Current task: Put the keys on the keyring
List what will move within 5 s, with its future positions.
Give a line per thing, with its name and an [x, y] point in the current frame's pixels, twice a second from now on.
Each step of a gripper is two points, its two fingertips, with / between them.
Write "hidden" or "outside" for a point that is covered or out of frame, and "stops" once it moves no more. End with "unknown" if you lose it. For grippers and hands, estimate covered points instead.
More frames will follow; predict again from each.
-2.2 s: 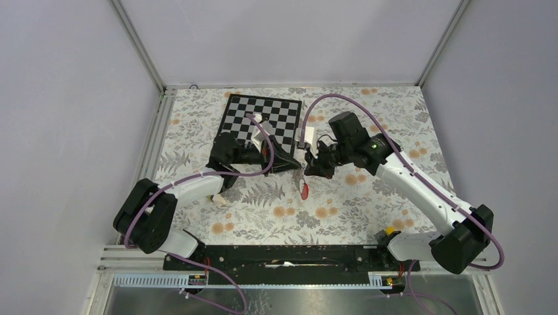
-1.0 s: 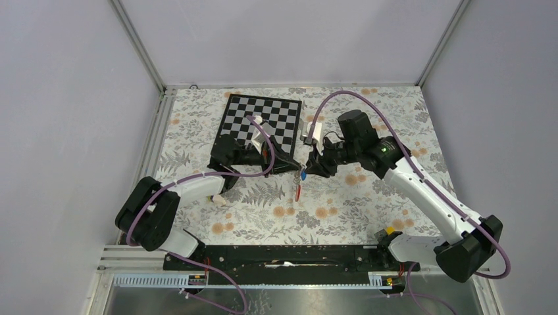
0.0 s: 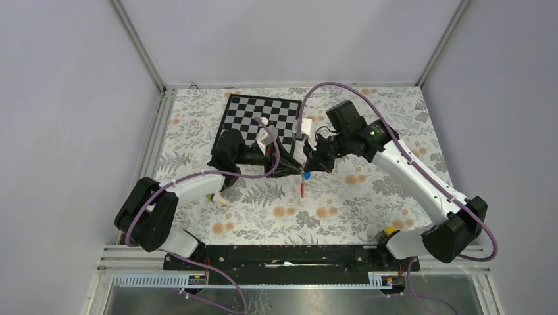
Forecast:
robot's right gripper: [305, 170]/[305, 170] [306, 175]/[306, 175] [306, 175]/[306, 175] [310, 179]/[311, 174] [306, 179]/[306, 173] [303, 182]/[303, 182] [308, 179]/[308, 173] [304, 178]/[305, 174] [306, 171]/[306, 171] stops

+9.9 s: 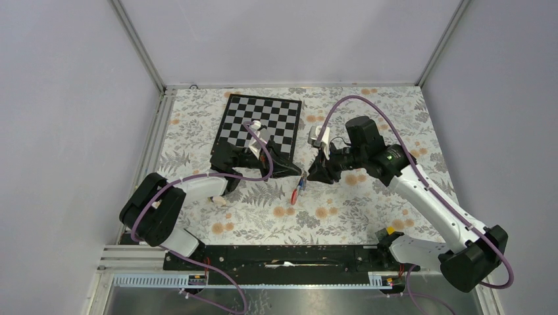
metal keyring with red grip: [297, 190] [297, 189] [302, 189] [299, 189] [296, 188] [302, 186] [301, 189] [300, 187] [305, 184] [308, 182] [301, 188]
blue-headed key: [302, 182] [302, 183] [303, 180] [302, 180] [303, 179] [307, 174] [308, 172] [306, 170] [310, 166] [312, 162] [308, 164]
robot's left gripper: [301, 172]/[301, 172] [302, 171]/[302, 171] [302, 171]/[302, 171] [302, 169]/[302, 169] [301, 169]/[301, 169] [300, 168]/[300, 168] [300, 169]/[300, 169] [300, 171]/[300, 171] [300, 170]/[300, 172] [297, 154]/[298, 168] [300, 156]/[301, 173]
robot's right gripper: [307, 178]/[308, 171] [305, 186]/[306, 178] [304, 184]/[305, 177] [302, 181]/[303, 176] [305, 177]/[305, 177] [310, 175]/[310, 175] [313, 170]/[313, 170] [310, 169]/[310, 169] [313, 168]/[313, 168] [320, 156]/[320, 156] [311, 163]/[311, 163]

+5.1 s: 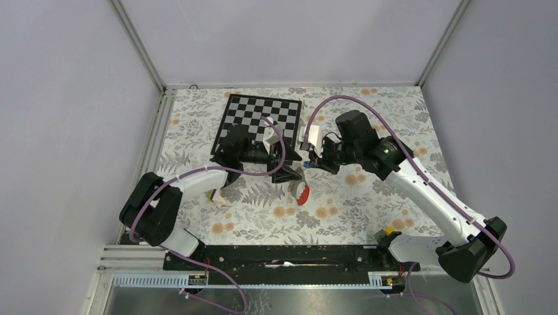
metal keyring with red grip: [300, 190] [309, 192] [309, 193] [302, 196] [303, 201] [311, 200] [314, 198] stops
blue-headed key: [307, 164] [312, 167] [312, 168] [315, 177] hidden hidden hidden hidden hidden hidden [348, 180]
robot's left gripper: [303, 159]/[302, 177] [303, 177]/[303, 178] [303, 178]/[303, 178] [301, 182]/[301, 182] [303, 182]/[303, 184] [299, 174]/[303, 184] [286, 151]/[294, 167] [264, 133]/[279, 151] [241, 127]/[259, 144] [216, 122]/[240, 136] [211, 133]/[235, 146]
robot's right gripper: [310, 164]/[310, 164] [314, 167]/[314, 167] [316, 167]/[316, 166] [323, 182]/[323, 182] [327, 183]/[327, 183] [334, 182]/[334, 182] [343, 180]/[343, 180] [347, 182]/[349, 178] [350, 187]/[357, 168] [357, 179]/[371, 158] [353, 160]/[372, 142]

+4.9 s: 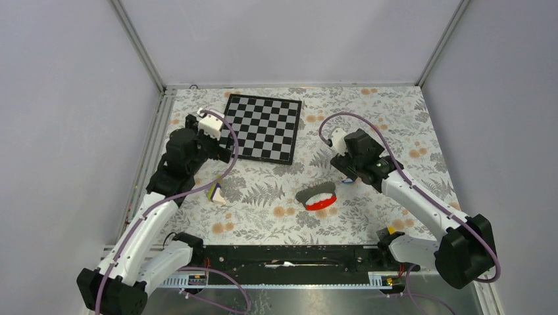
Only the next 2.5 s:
robot's left gripper: [207, 129]/[233, 141] [219, 130]/[242, 140] [209, 122]/[234, 126] [210, 119]/[235, 127] [206, 119]/[231, 124] [207, 119]/[231, 125]
robot's right gripper: [354, 166]/[371, 147] [347, 146]/[368, 134] [343, 132]/[367, 124] [338, 136]/[362, 128] [345, 133]/[370, 126] [345, 135]/[369, 127]

